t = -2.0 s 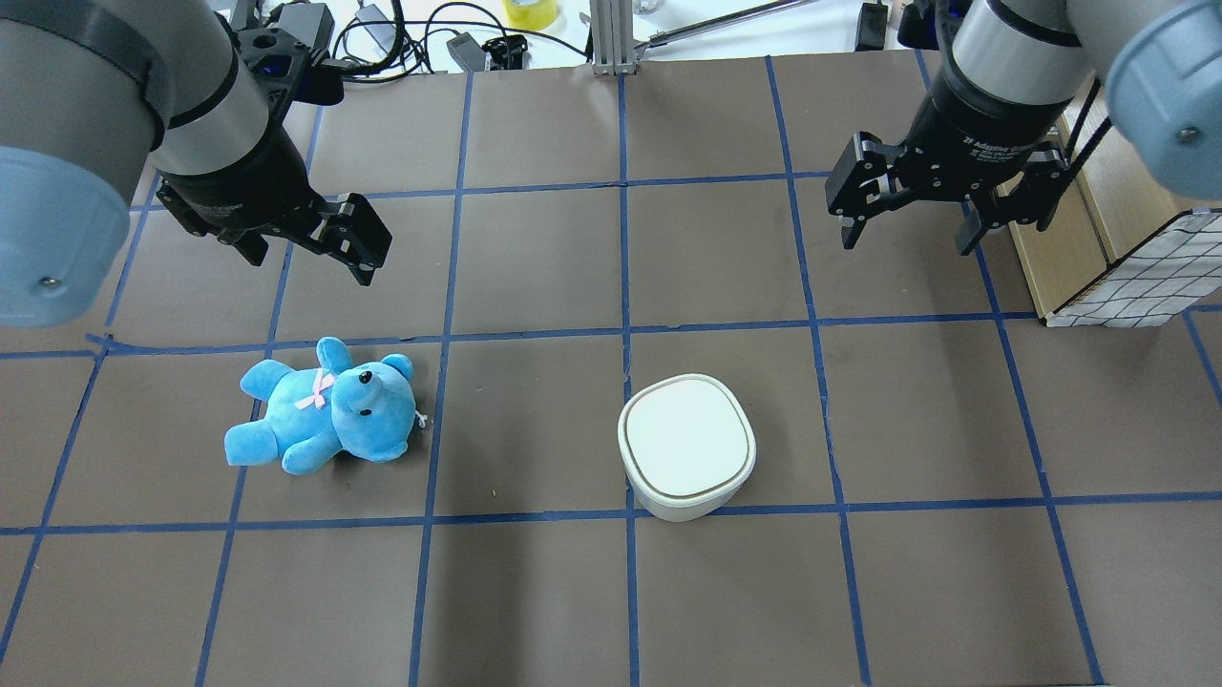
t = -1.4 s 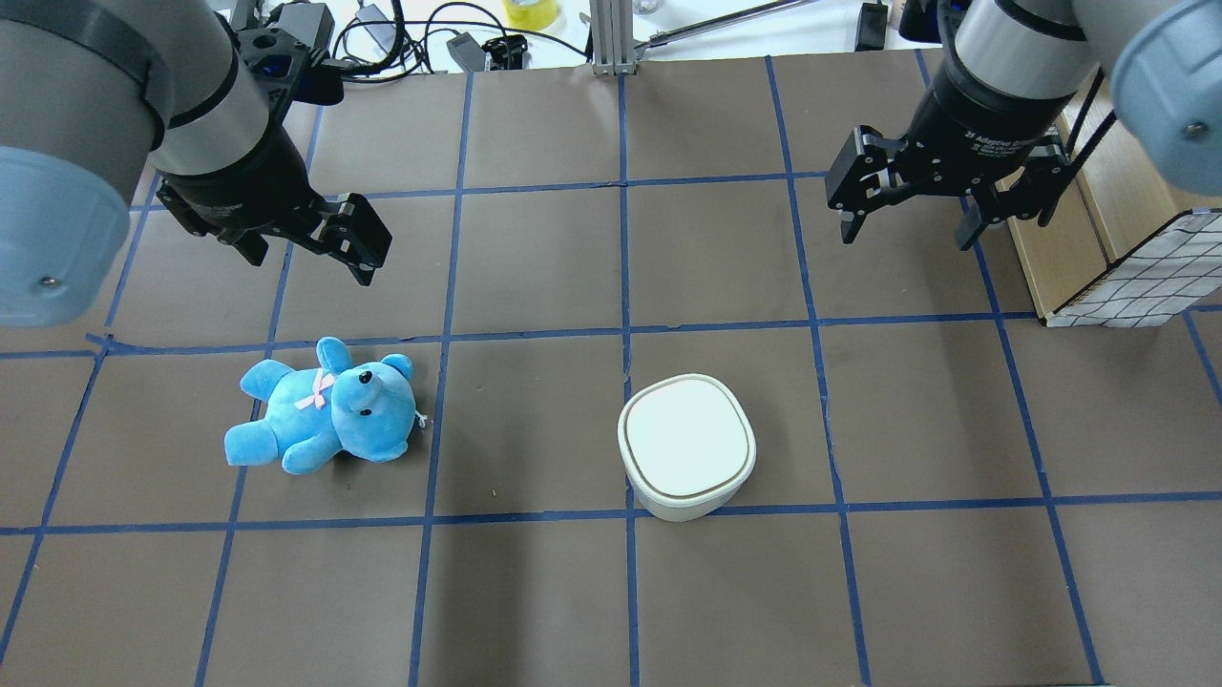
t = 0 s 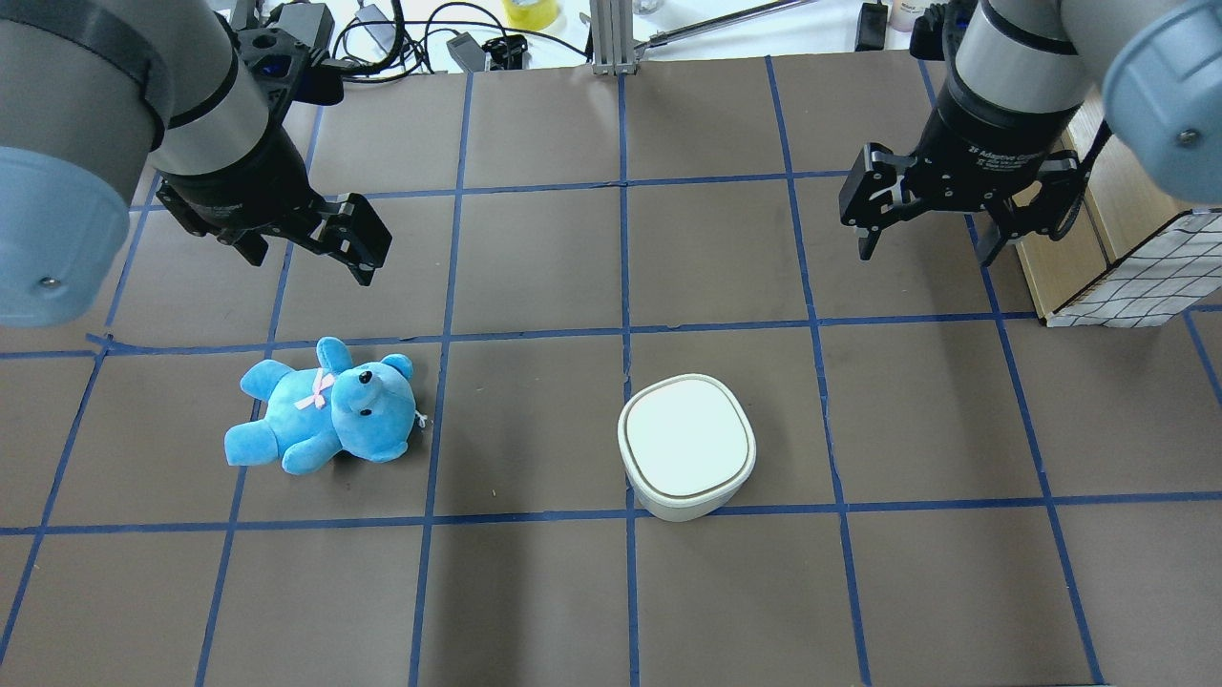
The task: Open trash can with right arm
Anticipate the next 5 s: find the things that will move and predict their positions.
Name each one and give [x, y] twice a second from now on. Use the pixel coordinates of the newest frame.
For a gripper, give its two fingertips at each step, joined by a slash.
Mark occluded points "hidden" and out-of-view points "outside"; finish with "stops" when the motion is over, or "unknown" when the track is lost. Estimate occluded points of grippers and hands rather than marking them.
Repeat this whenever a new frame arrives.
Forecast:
robot's right gripper: [869, 251]/[980, 258] [870, 253]/[980, 260] [868, 254]/[979, 261] [867, 254]/[976, 261] [865, 258]/[968, 266] [852, 296]/[877, 297] [802, 335]/[802, 335] [757, 383]/[757, 383] [740, 399]/[740, 399] stops

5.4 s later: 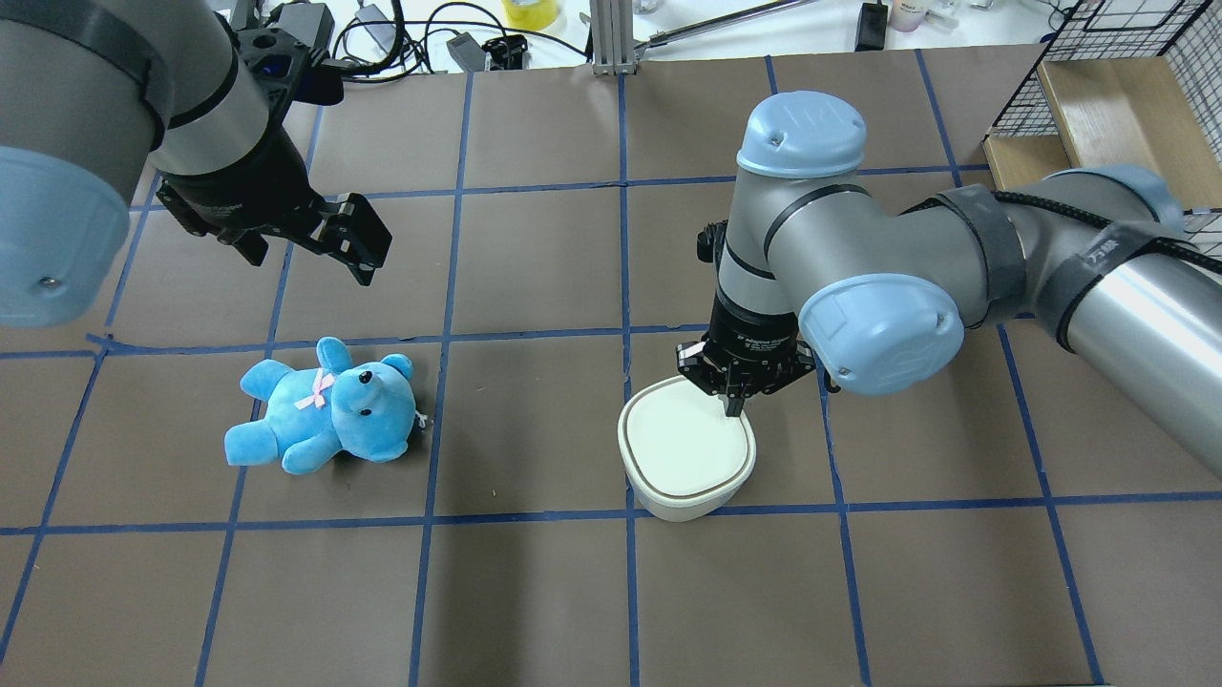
robot's right gripper: [735, 408]/[735, 408] [735, 413]/[735, 413] [735, 417]/[735, 417] [731, 391]/[731, 391] [722, 319]/[774, 324] [761, 262]/[856, 262] [829, 242]/[927, 234] [866, 236]/[967, 227] [866, 243]/[968, 234] stops

